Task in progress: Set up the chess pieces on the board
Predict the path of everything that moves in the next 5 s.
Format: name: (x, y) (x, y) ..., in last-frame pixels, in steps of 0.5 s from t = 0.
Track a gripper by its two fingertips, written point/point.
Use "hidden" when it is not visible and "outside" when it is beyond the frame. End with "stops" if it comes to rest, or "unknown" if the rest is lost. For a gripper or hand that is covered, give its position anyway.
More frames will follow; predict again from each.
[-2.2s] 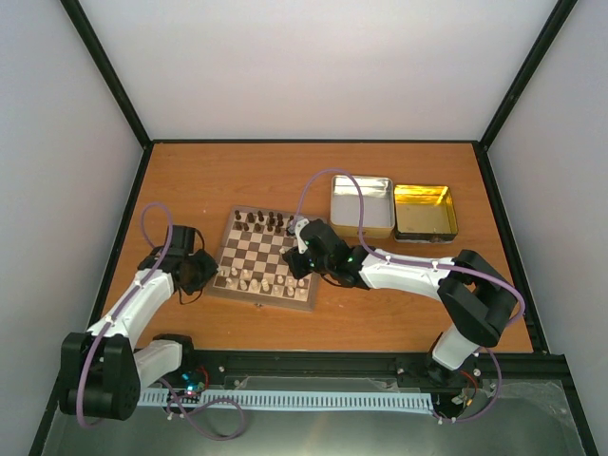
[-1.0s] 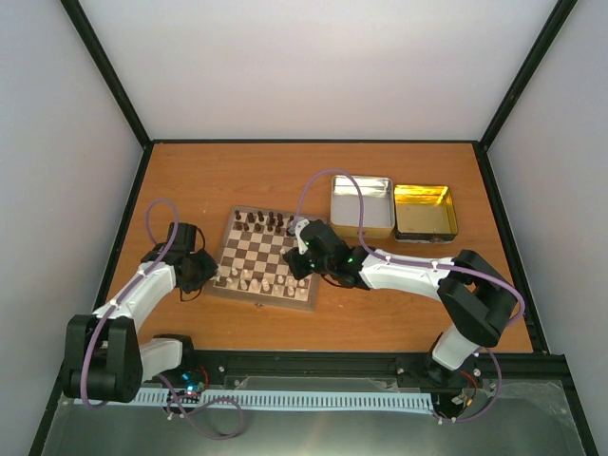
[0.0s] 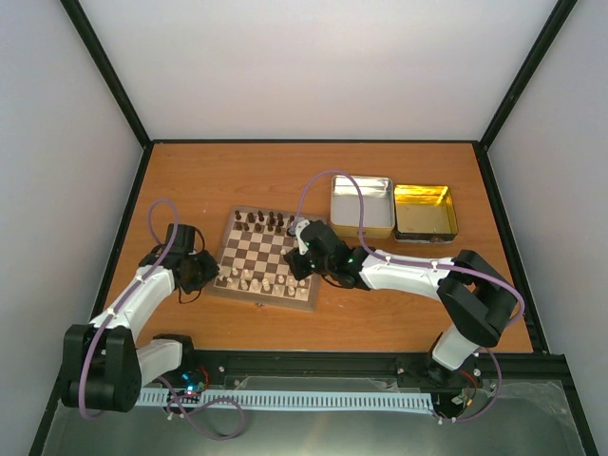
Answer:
white chess pawn: (284, 252) (285, 251) (286, 250) (288, 251) (288, 251) (279, 248) (268, 237) (257, 226) (248, 223) (240, 230) (239, 230)
robot's left gripper: (210, 276)/(217, 271) (212, 274)/(216, 271) (214, 271)/(216, 270) (213, 277)/(215, 275) (211, 281)/(217, 277) (203, 266)/(210, 261) (230, 244)/(240, 233) (247, 244)/(244, 219) (248, 243)/(234, 220) (244, 235)/(236, 224) (241, 232)/(236, 224)
robot's right gripper: (285, 258)/(287, 257) (286, 257)/(288, 256) (286, 256)/(289, 255) (288, 257)/(291, 255) (288, 257)/(291, 255) (280, 254)/(283, 253) (263, 241)/(265, 241) (258, 230)/(259, 230) (251, 228)/(251, 228) (242, 235)/(243, 235) (242, 236)/(242, 236)

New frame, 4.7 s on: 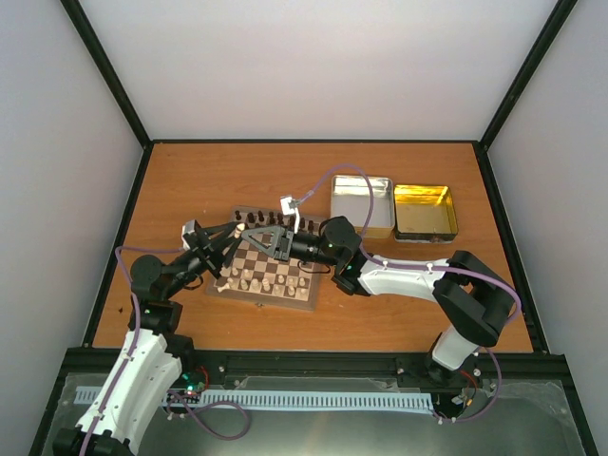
robot's left gripper: (242, 234)/(236, 224) (241, 231)/(236, 224) (241, 231)/(236, 224) (240, 230)/(237, 226) (241, 224)/(240, 221) (243, 221)/(245, 219) (266, 251)/(269, 251) (257, 261)/(260, 262) (259, 267)/(262, 267) stops
robot's right gripper: (242, 235)/(242, 235) (242, 236)/(242, 236) (242, 237)/(242, 236) (244, 240)/(245, 239) (251, 242)/(251, 242) (297, 252)/(299, 252) (323, 263)/(325, 263) stops

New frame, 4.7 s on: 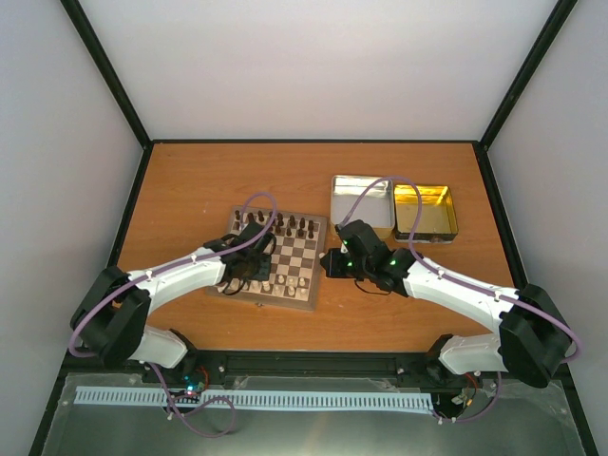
robot's left gripper: (257, 267)/(262, 268) (249, 251)/(261, 251) (237, 236)/(252, 235) (238, 244)/(252, 244) (238, 246)/(253, 245) (238, 246)/(253, 246) (233, 245)/(248, 245) (203, 239)/(221, 235) stops
robot's right gripper: (322, 262)/(325, 262) (311, 255)/(314, 255) (305, 268)/(308, 267) (309, 276)/(312, 275) (307, 272)/(312, 271) (307, 270)/(314, 269) (308, 264)/(311, 263) (267, 256)/(270, 255) (267, 269)/(269, 268) (266, 274)/(270, 273) (266, 277)/(271, 274)

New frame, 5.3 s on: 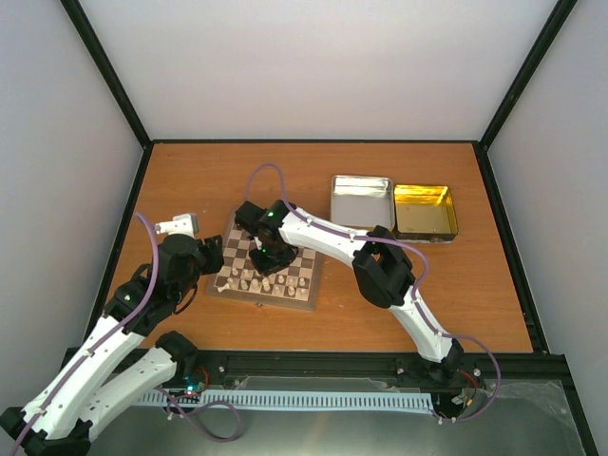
white chess rook: (223, 287) (223, 287) (223, 287) (223, 287) (223, 287) (223, 287) (223, 287) (223, 287) (219, 285) (214, 280) (216, 267)
robot's left gripper: (201, 241)/(220, 237) (206, 263)/(228, 251) (202, 276)/(213, 261) (204, 287)/(213, 276) (220, 295)/(224, 280) (220, 292)/(222, 278) (222, 294)/(224, 281) (223, 292)/(225, 281) (222, 289)/(223, 284) (213, 281)/(215, 278) (218, 271)/(219, 268)
robot's right gripper: (265, 276)/(272, 273) (265, 247)/(276, 244) (273, 252)/(284, 249) (279, 251)/(289, 248) (293, 251)/(304, 248) (298, 252)/(308, 249) (301, 251)/(312, 249) stops

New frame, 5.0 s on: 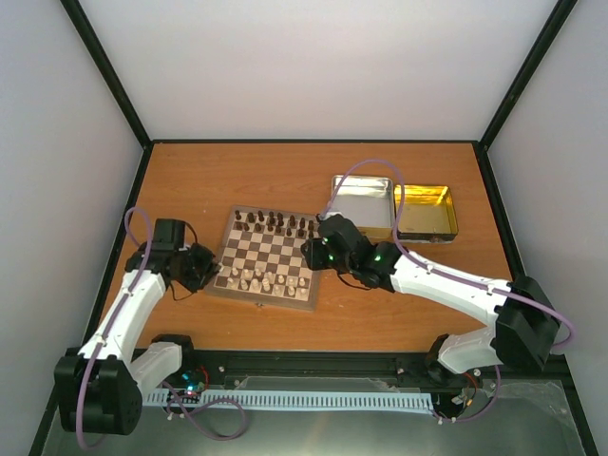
white chess rook: (217, 266) (222, 246) (216, 255) (223, 269) (230, 278) (228, 280) stops
robot's left gripper: (218, 269)/(219, 267) (226, 240)/(229, 236) (210, 261)/(217, 254) (215, 275)/(226, 267) (226, 277)/(233, 273) (225, 277)/(229, 275) (222, 276)/(228, 273) (223, 276)/(227, 274) (222, 278)/(225, 275) (220, 275)/(223, 273) (213, 265)/(216, 262)
robot's right gripper: (302, 248)/(314, 247) (307, 238)/(319, 238) (307, 237)/(318, 237) (306, 239)/(318, 239) (308, 242)/(320, 241) (309, 241)/(320, 241) (309, 240)/(321, 240) (310, 240)/(321, 240) (307, 242)/(318, 241) (279, 261)/(289, 257) (277, 262)/(287, 257)

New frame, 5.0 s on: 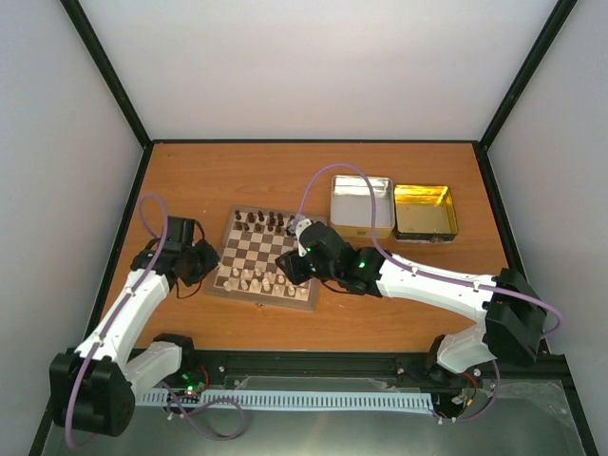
white chess pawn: hidden (244, 242) (247, 241) hidden hidden (260, 244) (260, 248) (261, 247) (254, 242) hidden hidden
robot's left gripper: (213, 263)/(216, 260) (234, 243)/(237, 240) (247, 237)/(249, 234) (249, 239)/(250, 235) (247, 243)/(252, 229) (253, 237)/(258, 226) (258, 243)/(259, 238) (259, 246)/(259, 245) (229, 240)/(232, 238) (203, 269)/(208, 267) (211, 276)/(216, 274)
robot's right gripper: (276, 262)/(287, 257) (252, 252)/(267, 244) (245, 252)/(260, 247) (245, 244)/(256, 241) (249, 239)/(253, 238) (264, 250)/(266, 247) (263, 253)/(265, 250) (260, 251)/(262, 248) (270, 252)/(282, 239) (278, 248)/(293, 238) (281, 247)/(297, 237)

